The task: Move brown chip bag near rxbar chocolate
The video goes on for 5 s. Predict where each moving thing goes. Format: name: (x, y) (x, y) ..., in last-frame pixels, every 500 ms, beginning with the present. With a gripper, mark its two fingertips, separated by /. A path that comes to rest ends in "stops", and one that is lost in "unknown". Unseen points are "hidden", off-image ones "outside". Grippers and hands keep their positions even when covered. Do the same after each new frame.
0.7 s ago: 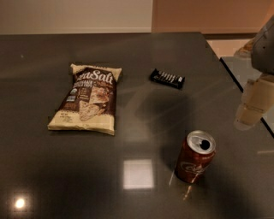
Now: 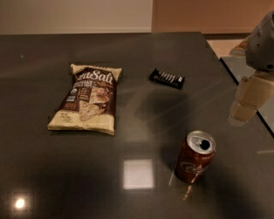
robot gripper: (234, 123)/(231, 53) (206, 113)/(205, 52) (176, 104)/(179, 51) (146, 101)/(154, 54) (122, 102)/(134, 57) (103, 105)/(117, 61) (91, 107)/(107, 65) (82, 109)/(100, 70) (82, 107)/(97, 74) (85, 105)/(98, 79) (93, 101)/(99, 87)

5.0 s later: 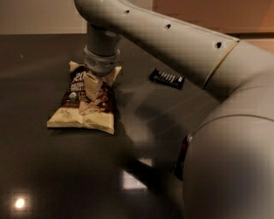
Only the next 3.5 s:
brown chip bag: (88, 99) (89, 94) (91, 89) (101, 79) (110, 73) (119, 70) (125, 69) (130, 68)
robot gripper: (93, 101)/(99, 87) (97, 95)/(101, 85) (101, 89)/(104, 82) (110, 79)/(113, 72) (118, 73)/(121, 66) (126, 70)/(129, 63) (133, 68)/(136, 62) (138, 67)/(140, 61)

